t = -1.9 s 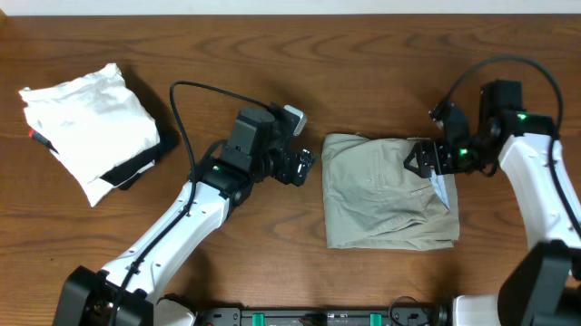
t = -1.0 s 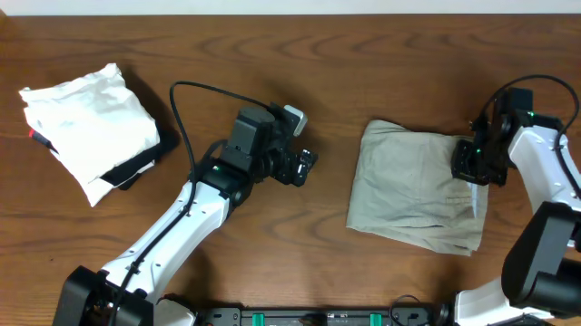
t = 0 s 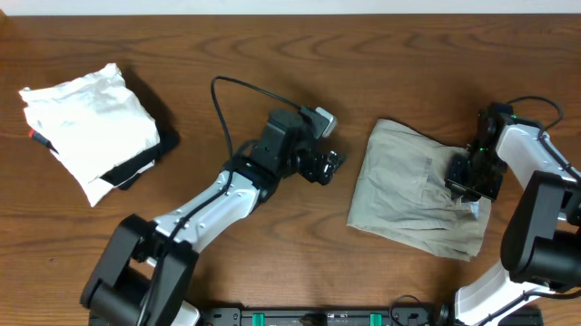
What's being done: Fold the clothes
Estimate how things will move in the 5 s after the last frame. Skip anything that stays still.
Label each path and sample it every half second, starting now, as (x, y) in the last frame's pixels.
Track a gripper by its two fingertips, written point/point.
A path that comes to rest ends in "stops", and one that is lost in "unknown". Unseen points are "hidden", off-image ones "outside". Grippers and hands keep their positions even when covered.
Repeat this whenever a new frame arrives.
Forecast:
khaki folded shorts: (418, 188) (377, 185) (377, 185) (378, 185) (383, 191) (391, 201) (391, 201) (392, 201) (393, 201) (393, 204) (390, 191)
robot's left gripper: (317, 137)/(345, 157) (296, 131)/(326, 148) (286, 122)/(316, 137) (285, 124)/(316, 139) (285, 124)/(316, 139) (285, 127)/(315, 141) (285, 127)/(315, 141) (285, 127)/(315, 141) (284, 128)/(315, 142) (285, 130)/(316, 145) (303, 145)/(332, 163)
robot's right gripper: (453, 196)/(456, 197) (401, 177)/(404, 177) (381, 167)/(381, 167) (420, 169)/(420, 169) (428, 204)/(428, 204) (437, 208)/(442, 209) (433, 220)/(455, 225) (404, 140)/(421, 141) (395, 170)/(413, 177) (403, 194)/(422, 206) (399, 186)/(417, 196)

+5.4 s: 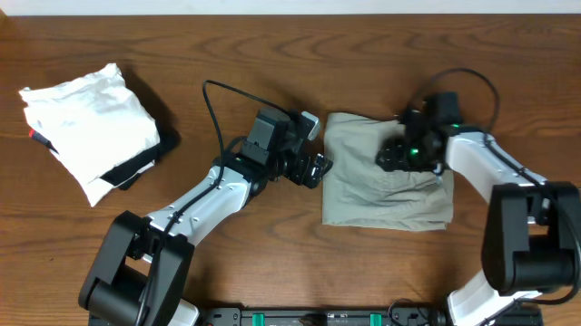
khaki folded shorts: (387, 173) (385, 174) (385, 174) (385, 174) (396, 182) (325, 156) (233, 122) (142, 87) (104, 70) (84, 73) (82, 85)
robot's left gripper: (302, 147)/(332, 165) (303, 143)/(335, 161) (314, 130)/(345, 145) (321, 129)/(350, 141) (353, 136)/(353, 136) (329, 126)/(330, 126) (203, 75)/(204, 75) (84, 50)/(85, 50) (31, 42)/(33, 41) (3, 50)/(4, 49) (17, 121)/(18, 120)
robot's right gripper: (374, 162)/(399, 162) (399, 140)/(434, 137) (406, 154)/(441, 151) (407, 159)/(442, 156) (407, 160)/(442, 157) stops

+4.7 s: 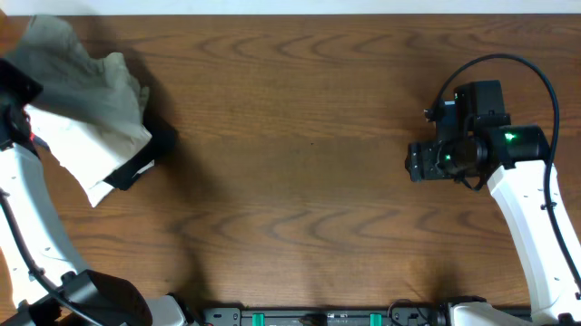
khaki folded shorts: (80, 79) (83, 89) (86, 99) (87, 104) stops
robot's left gripper: (5, 80)/(6, 79) (14, 147)/(34, 123) (12, 136)/(24, 121) (42, 128)/(43, 127) (54, 172)/(66, 152) (42, 137)/(67, 105) (148, 104)/(195, 95) (148, 124)/(197, 116) (154, 150)/(206, 150) (160, 174)/(210, 174) (160, 174)/(210, 174)
robot's right gripper: (407, 163)/(443, 161) (407, 163)/(443, 161) (407, 163)/(443, 161) (407, 163)/(443, 160) (404, 166)/(446, 163) (400, 145)/(446, 143) (400, 104)/(447, 100) (411, 117)/(459, 113) (437, 173)/(493, 172) (428, 226)/(480, 225) (432, 223)/(485, 222)

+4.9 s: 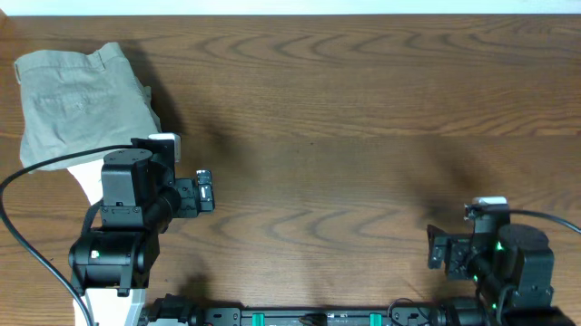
robot's left gripper: (160, 174)/(210, 174) (161, 174)/(210, 174) (161, 174)/(210, 174) (161, 174)/(210, 174) (161, 174)/(210, 174) (161, 174)/(210, 174) (161, 174)/(210, 174) (157, 175)/(208, 175) (149, 208)/(200, 207) (155, 187)/(203, 186) (157, 184)/(205, 183)
robot's right gripper: (430, 226)/(482, 225) (423, 208)/(476, 201) (411, 186)/(462, 176) stops

